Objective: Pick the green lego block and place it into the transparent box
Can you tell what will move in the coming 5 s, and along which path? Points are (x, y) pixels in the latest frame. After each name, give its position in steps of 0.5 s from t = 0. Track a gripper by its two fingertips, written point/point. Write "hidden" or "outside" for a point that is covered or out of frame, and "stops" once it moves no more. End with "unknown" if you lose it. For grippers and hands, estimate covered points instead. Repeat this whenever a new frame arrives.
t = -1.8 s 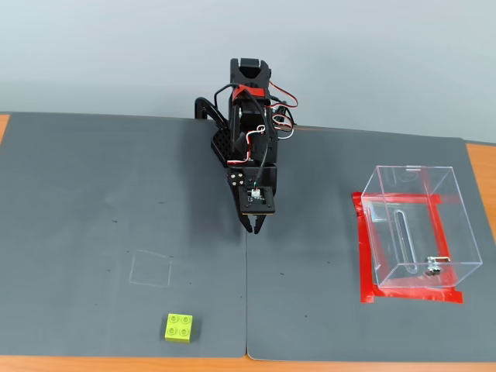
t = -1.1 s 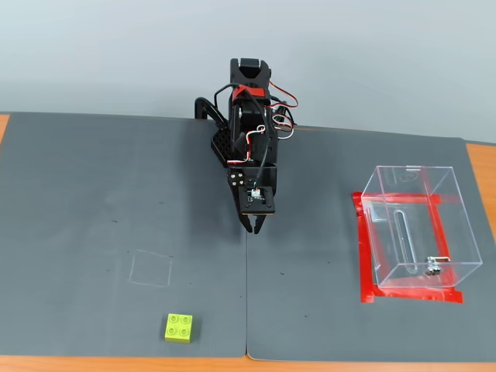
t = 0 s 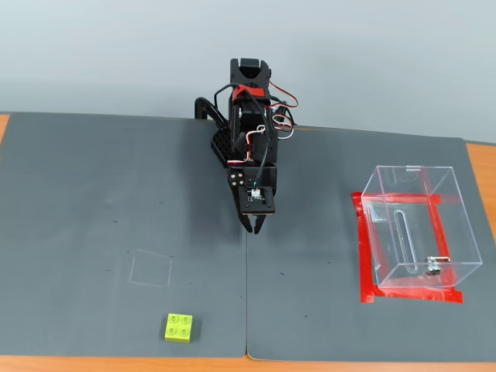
gripper: (251, 233)/(251, 233) (251, 233)/(251, 233) (251, 233)/(251, 233) (250, 233)/(250, 233) (238, 233)/(238, 233) (201, 219)/(201, 219) (195, 224)/(174, 215) (174, 255)/(137, 243) (184, 288)/(142, 280) (185, 309)/(143, 304) (185, 323)/(143, 319)

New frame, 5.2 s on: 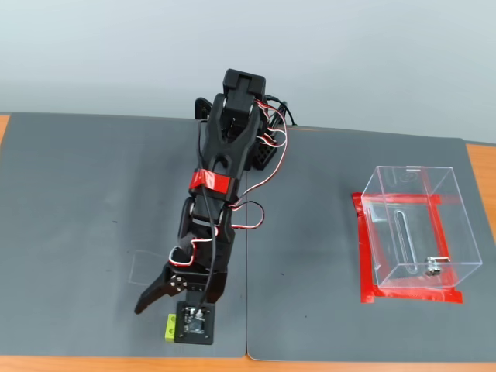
green lego block: (179, 328) (179, 328) (179, 328) (179, 328) (185, 330) (186, 330) (223, 312) (326, 264) (412, 208) (434, 179) (438, 185)
gripper: (194, 326)/(151, 324) (196, 331)/(154, 329) (198, 330)/(158, 330) (197, 332)/(157, 331) (197, 333)/(177, 333) (197, 333)/(182, 333) (221, 319)/(205, 320) (333, 272)/(320, 278) (413, 214)/(407, 222) (434, 183)/(433, 192) (438, 187)/(438, 197)

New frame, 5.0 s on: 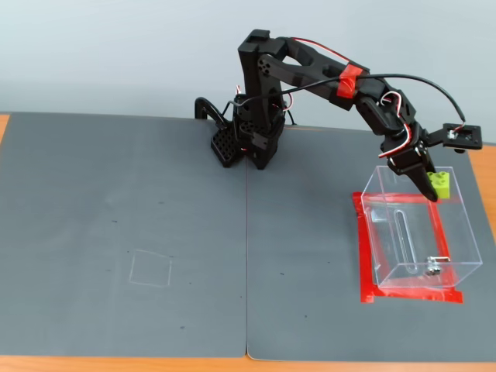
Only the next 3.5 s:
green lego block: (438, 185) (443, 186) (427, 237) (427, 245) stops
gripper: (438, 187)/(438, 197) (445, 187)/(445, 197) (445, 188)/(445, 201) (425, 201)/(424, 205) (351, 216)/(351, 216) (279, 227)/(279, 227) (257, 237)/(257, 237) (246, 234)/(246, 234)

